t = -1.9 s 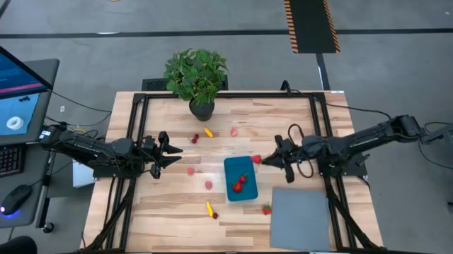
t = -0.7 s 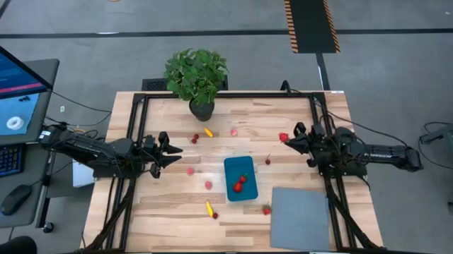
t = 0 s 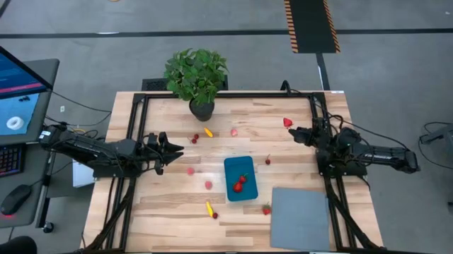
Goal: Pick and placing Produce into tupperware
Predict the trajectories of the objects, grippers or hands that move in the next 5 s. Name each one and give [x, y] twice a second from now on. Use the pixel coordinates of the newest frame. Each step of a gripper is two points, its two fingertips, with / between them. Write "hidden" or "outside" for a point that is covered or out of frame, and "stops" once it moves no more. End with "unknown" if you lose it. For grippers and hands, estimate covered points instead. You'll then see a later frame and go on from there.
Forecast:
red strawberry: [287, 123] [285, 128] [285, 131] [284, 123] [280, 129] [270, 144] [256, 153] [241, 162] [233, 167] stops
robot's right gripper: [290, 129]/[290, 129] [286, 137]/[285, 137] [286, 134]/[286, 134] [285, 126]/[286, 126] [282, 133]/[282, 133] [272, 149]/[272, 149] [258, 162]/[258, 162] [247, 167]/[247, 167] [253, 162]/[253, 161] [266, 175]/[266, 172] [271, 162]/[270, 159]

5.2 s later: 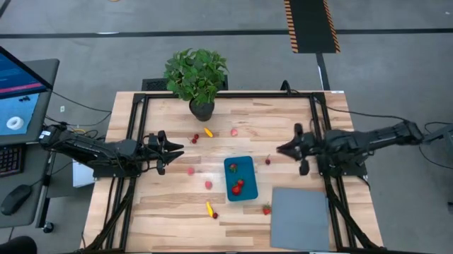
small pink fruit: [190, 171] [190, 171] [190, 171] [190, 171] [190, 171] [190, 171] [190, 171] [190, 171] [190, 172] [189, 169] [187, 156]
robot's left gripper: [184, 146]/[184, 152] [183, 143]/[184, 148] [183, 143]/[184, 148] [184, 152]/[184, 157] [183, 159]/[184, 165] [186, 164]/[186, 171] [192, 168]/[193, 176] [194, 170]/[195, 178] [193, 173]/[193, 177] [196, 168]/[196, 172] [190, 151]/[190, 156]
robot's right gripper: [279, 149]/[279, 146] [288, 143]/[288, 141] [284, 144]/[284, 142] stops

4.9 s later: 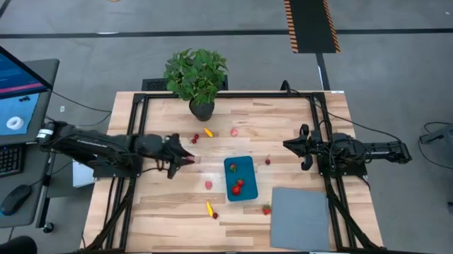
small pink fruit: [190, 159] [171, 144] [157, 137] [151, 123] [149, 120] [148, 116] [150, 116] [164, 125] [177, 135] [196, 145] [216, 156]
robot's left gripper: [193, 155]/[193, 159] [174, 141]/[173, 145] [161, 134]/[160, 138] [154, 119]/[152, 120] [151, 120]/[150, 123] [154, 119]/[156, 125] [149, 106]/[153, 110] [163, 115]/[166, 120] [182, 133]/[183, 137] [203, 145]/[203, 149] [221, 156]/[222, 160]

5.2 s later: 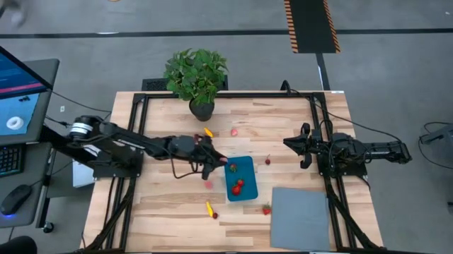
small pink fruit: [224, 160] [233, 168] [232, 169] [234, 177] stops
small red strawberry: [240, 183] [240, 183] [240, 183] [243, 185] [244, 188] [246, 190] stops
robot's left gripper: [229, 161]/[229, 165] [235, 168]/[236, 171] [234, 167]/[235, 172] [239, 163]/[239, 171] [222, 145]/[222, 153] [189, 135]/[188, 146] [158, 126]/[156, 137] [158, 132]/[158, 141] [172, 141]/[171, 149] [177, 145]/[176, 153] [177, 147]/[176, 155]
robot's right gripper: [284, 142]/[284, 140] [284, 142]/[284, 140] [284, 142]/[284, 140] [284, 142]/[284, 140] [284, 143]/[284, 140] [284, 143]/[284, 140] [284, 143]/[284, 140] [284, 143]/[284, 140] [284, 143]/[284, 141] [283, 150]/[282, 147] [279, 169]/[278, 167]

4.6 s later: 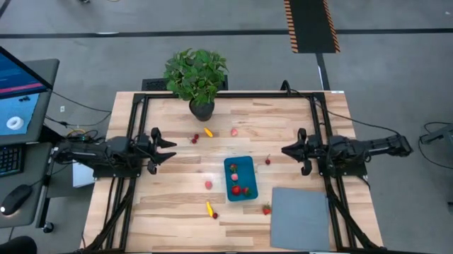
red strawberry: [267, 210] [267, 210] [267, 210] [267, 210] [267, 210] [267, 210] [266, 210] [263, 210] [260, 206] [245, 190] [253, 159]
robot's right gripper: [281, 153]/[281, 150] [278, 174]/[278, 171] [269, 191]/[267, 186] [270, 202]/[267, 196] [270, 205]/[267, 200] [270, 206]/[267, 201] [269, 207]/[267, 202] [268, 208]/[266, 205] [265, 207]/[264, 206] [251, 187]/[251, 187] [260, 156]/[260, 155]

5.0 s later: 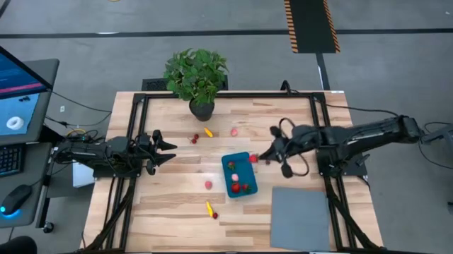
red strawberry: [253, 159] [268, 141] [275, 143] [282, 145] [282, 141] [285, 138] [288, 134] [285, 137] [281, 132] [276, 133] [268, 144]
robot's right gripper: [260, 156]/[260, 155] [274, 142]/[273, 142] [280, 145]/[280, 144] [286, 147]/[286, 147] [286, 143]/[286, 142] [288, 141]/[288, 141] [292, 136]/[292, 136] [288, 142]/[288, 141] [283, 132]/[284, 132] [279, 133]/[279, 133] [269, 153]/[269, 153]

